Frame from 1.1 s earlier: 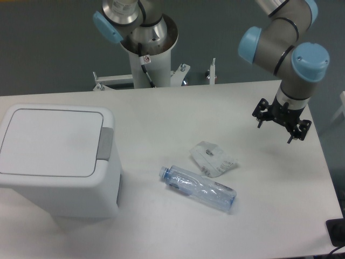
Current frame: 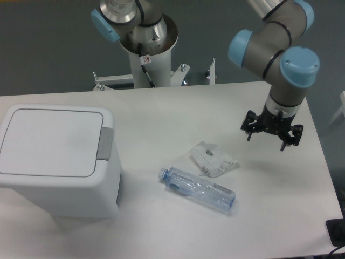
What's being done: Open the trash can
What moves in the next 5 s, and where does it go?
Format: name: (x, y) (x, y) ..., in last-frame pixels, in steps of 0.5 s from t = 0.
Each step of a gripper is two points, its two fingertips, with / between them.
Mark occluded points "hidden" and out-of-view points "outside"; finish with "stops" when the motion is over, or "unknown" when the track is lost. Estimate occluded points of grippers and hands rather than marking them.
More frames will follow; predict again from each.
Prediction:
white trash can lid: (51, 142) (51, 142) (51, 142) (51, 142) (51, 142) (51, 142) (48, 141) (34, 136) (20, 131) (9, 127) (9, 127)
gripper: (281, 147)/(251, 138) (266, 163)/(233, 159) (245, 169)/(208, 167) (199, 163)/(160, 155) (161, 161)/(120, 150) (151, 157)/(112, 146) (148, 158)/(110, 147) (148, 158)/(111, 147) (169, 159)/(128, 148) (248, 151)/(208, 148) (292, 147)/(256, 141)

